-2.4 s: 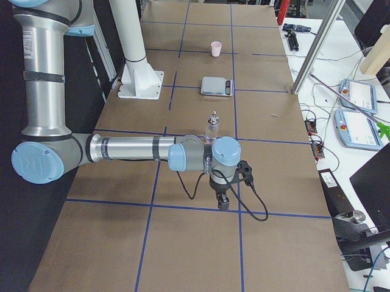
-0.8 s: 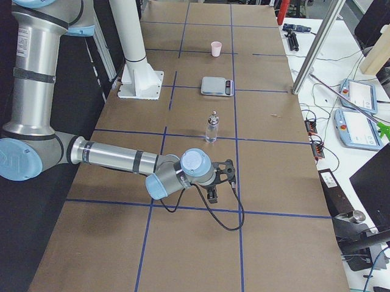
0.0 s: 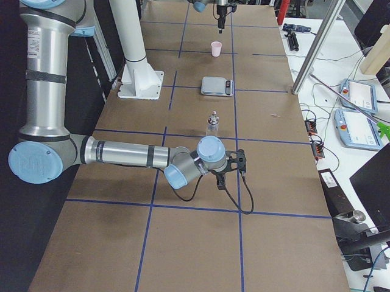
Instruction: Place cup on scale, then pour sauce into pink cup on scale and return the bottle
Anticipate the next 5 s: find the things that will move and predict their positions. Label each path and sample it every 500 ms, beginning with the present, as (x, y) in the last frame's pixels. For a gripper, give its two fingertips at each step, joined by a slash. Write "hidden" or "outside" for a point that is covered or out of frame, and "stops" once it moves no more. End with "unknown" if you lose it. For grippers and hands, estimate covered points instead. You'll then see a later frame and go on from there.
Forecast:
pink cup: (216, 49) (216, 49) (216, 49) (216, 49) (215, 49) (214, 49) (213, 52) (213, 61) (212, 70) (212, 76) (213, 77)
robot's left gripper: (222, 31)/(220, 35) (219, 39)/(217, 45) (218, 40)/(216, 45) (217, 42)/(215, 47) (216, 44)/(216, 45) (215, 41)/(215, 41) (211, 56)/(211, 56) (212, 69)/(212, 69) (212, 72)/(212, 72) stops

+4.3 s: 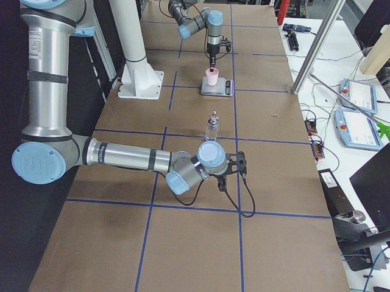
robot's left gripper: (212, 72)/(212, 73) (212, 73)/(212, 73) (214, 73)/(214, 74) (214, 74)/(214, 75) (216, 65)/(216, 68) (217, 50)/(217, 52) (219, 47)/(219, 50) stops
robot's right gripper: (223, 165)/(224, 185) (222, 166)/(224, 186) (222, 167)/(224, 187) (222, 167)/(223, 187) (221, 166)/(223, 185) (214, 148)/(216, 166) (200, 131)/(201, 147) (193, 121)/(195, 136) (193, 130)/(195, 145) (196, 134)/(198, 148) (198, 130)/(201, 144)

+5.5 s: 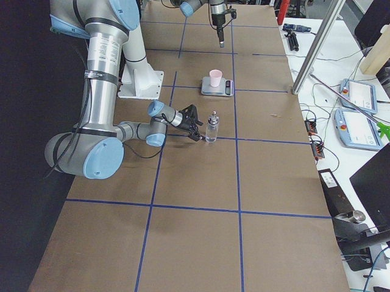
clear glass sauce bottle: (212, 128) (212, 128) (212, 128) (212, 128) (212, 128) (213, 128) (214, 125) (218, 119) (222, 113) (224, 106) (222, 95)
robot's left gripper: (221, 45)/(222, 49) (222, 45)/(222, 48) (222, 45)/(223, 48) (222, 44)/(222, 48) (222, 44)/(223, 48) (222, 44)/(223, 48) (222, 44)/(223, 47) (223, 43)/(224, 47) (223, 42)/(224, 46) (224, 36)/(224, 40) (227, 26)/(225, 30)
robot's right gripper: (203, 126)/(205, 138) (207, 123)/(208, 136) (208, 122)/(210, 135) (211, 119)/(212, 132) (213, 122)/(214, 135) (214, 124)/(215, 136) (216, 124)/(216, 136) (217, 128)/(218, 137) (224, 120)/(225, 128) (230, 105)/(230, 110) (227, 94)/(228, 96)

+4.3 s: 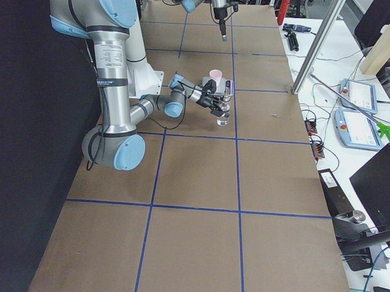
clear glass sauce bottle: (224, 109) (223, 99) (222, 88) (222, 84) (222, 82) (223, 81) (223, 81) (224, 82) stops
robot's left gripper: (224, 39)/(225, 42) (226, 29)/(224, 33) (228, 23)/(226, 27) stops
robot's right gripper: (228, 109)/(229, 116) (229, 96)/(230, 100) (225, 92)/(226, 93) (225, 89)/(226, 89) (225, 88)/(227, 88) (226, 87)/(228, 87) stops

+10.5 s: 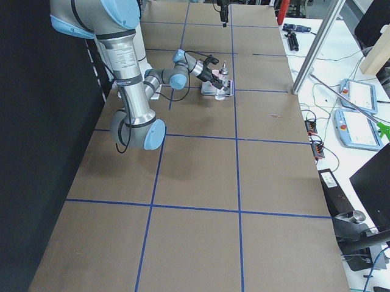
clear glass sauce bottle: (222, 83) (219, 95) (216, 108) (215, 112) (215, 116) (215, 119) (215, 120) (215, 121) stops
robot's right gripper: (225, 86)/(227, 91) (224, 98)/(225, 104) (220, 109)/(220, 117) (222, 113)/(222, 122) (220, 116)/(219, 124) (219, 118)/(219, 127) (219, 120)/(219, 129) (219, 122)/(218, 131) (218, 123)/(218, 131) (216, 120)/(215, 132) (210, 120)/(209, 132)

